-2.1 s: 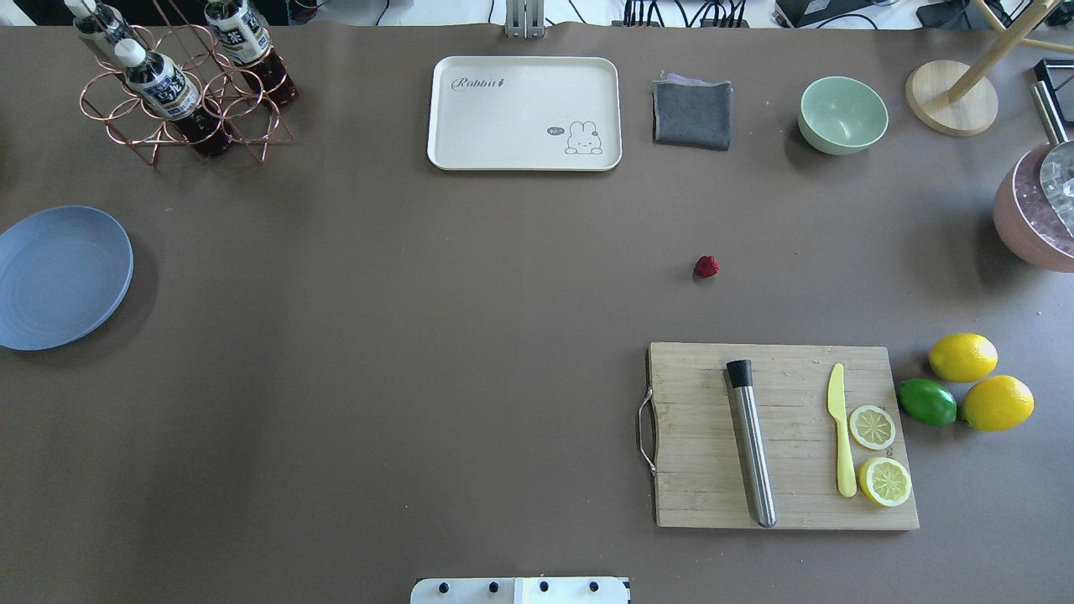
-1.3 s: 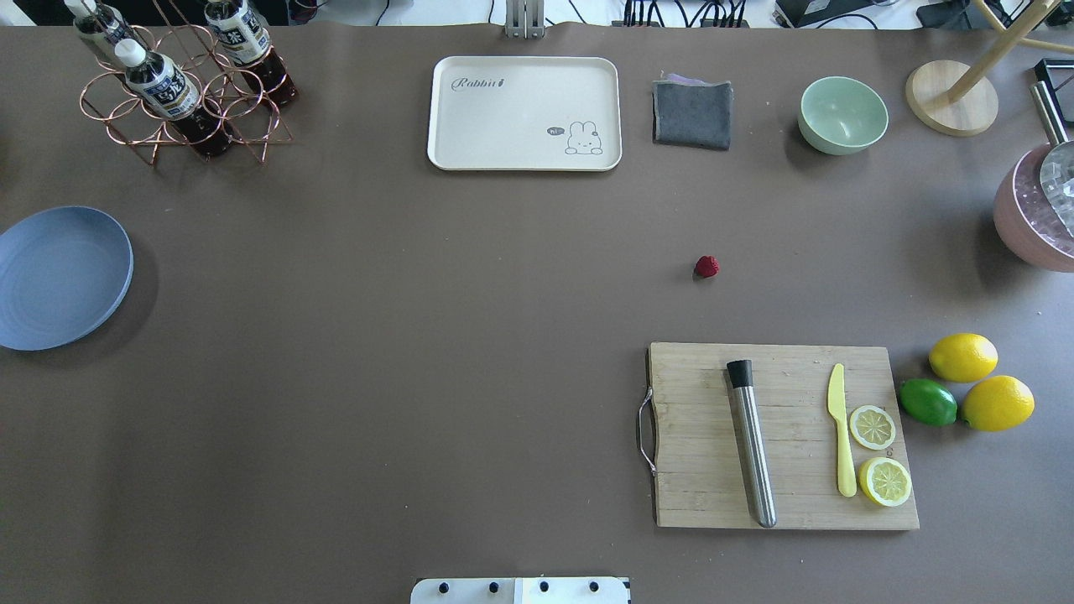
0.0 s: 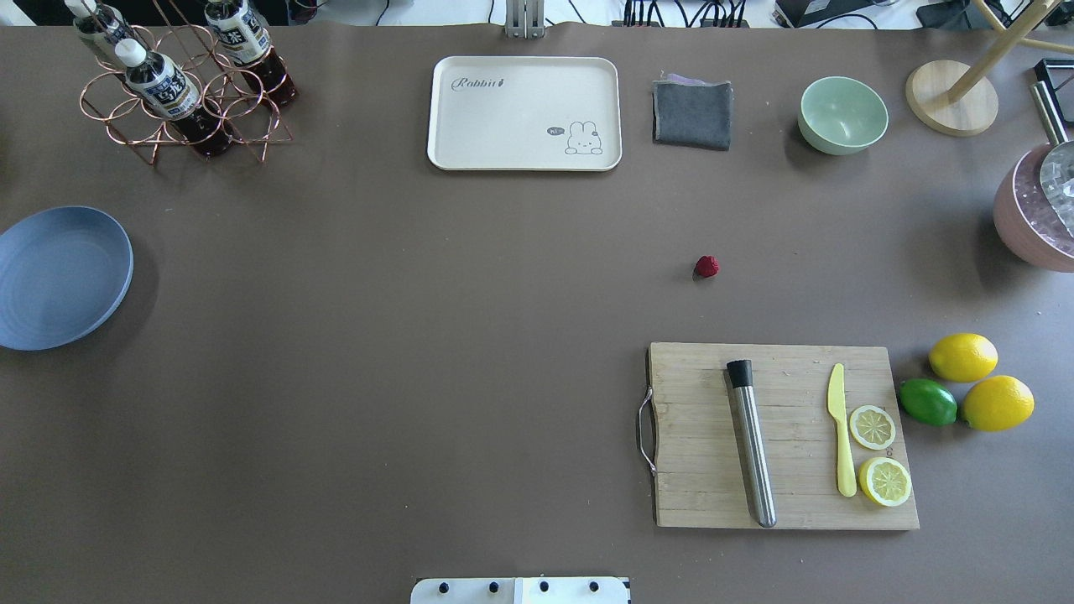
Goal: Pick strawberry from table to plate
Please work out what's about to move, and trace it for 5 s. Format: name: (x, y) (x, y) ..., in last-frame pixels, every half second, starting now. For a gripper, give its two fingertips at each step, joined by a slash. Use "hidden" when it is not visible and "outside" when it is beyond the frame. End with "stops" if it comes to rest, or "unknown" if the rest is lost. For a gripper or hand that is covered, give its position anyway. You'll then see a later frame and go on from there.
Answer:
blue plate: (47, 277) (47, 277) (47, 277) (45, 284) (41, 290) (62, 254) (124, 232) (204, 228) (323, 263) (443, 299) (517, 320)
robot's left gripper: outside outside outside/(7, 292) outside/(0, 293) outside outside outside (127, 231)/(130, 230) (296, 261)/(298, 260) (396, 311)/(399, 310) (443, 337)/(446, 336)
robot's right gripper: outside outside outside outside outside outside outside (975, 152)/(1037, 148) (868, 158)/(929, 157) (785, 186)/(846, 187) (728, 213)/(789, 216)

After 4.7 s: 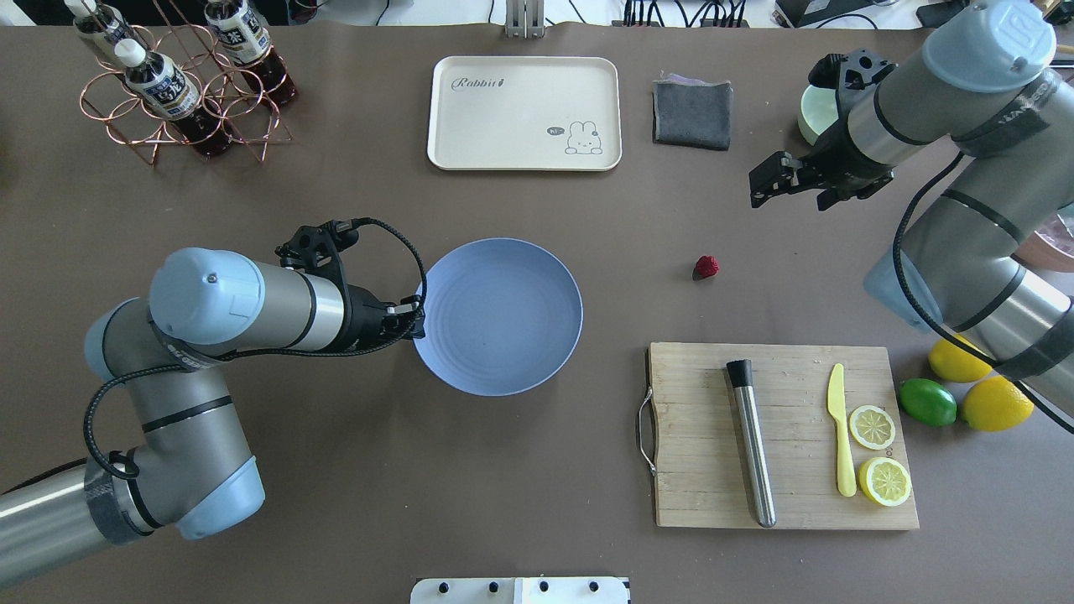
blue plate: (498, 315) (528, 322) stops
red strawberry: (706, 267) (706, 267) (706, 267) (706, 267) (706, 267) (706, 267) (699, 257) (667, 262) (621, 281) (574, 299) (556, 307)
robot's left gripper: (421, 330)/(424, 329) (455, 336)/(457, 335) (456, 332)/(460, 330) (424, 323)/(472, 305) (416, 318)/(470, 297) (414, 315)/(468, 294) (413, 313)/(466, 292) (366, 273)/(421, 264) (216, 232)/(274, 241) (59, 219)/(119, 239) outside/(33, 229)
robot's right gripper: (755, 201)/(816, 203) (721, 220)/(782, 223) (711, 232)/(772, 234) (690, 248)/(748, 248) (676, 258)/(733, 257) (680, 263)/(729, 262) (691, 262)/(711, 262) (661, 241)/(681, 240) (617, 256)/(637, 256) (563, 296)/(584, 296) (536, 312)/(557, 311)

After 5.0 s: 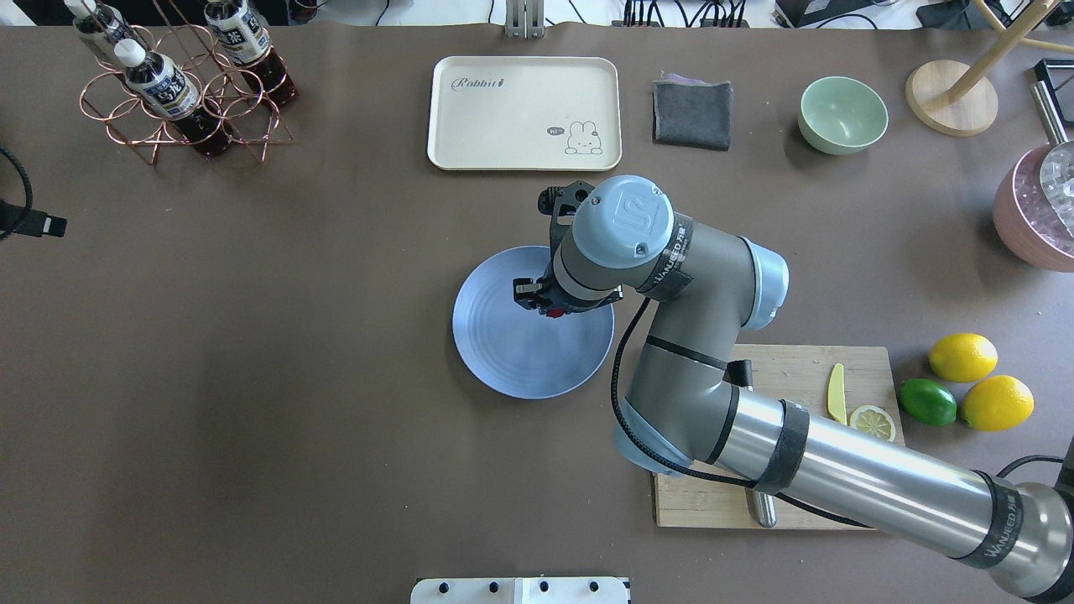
red strawberry: (555, 307) (532, 320) stops
robot's left gripper: outside/(32, 229) outside/(7, 225) outside/(3, 225) outside/(0, 225) outside outside outside outside outside outside outside
robot's right gripper: (535, 312)/(557, 311) (522, 321)/(543, 319) (523, 325)/(546, 323) (504, 305)/(567, 302) (549, 260)/(617, 262) (719, 196)/(785, 191) (939, 172)/(999, 159) outside outside outside outside

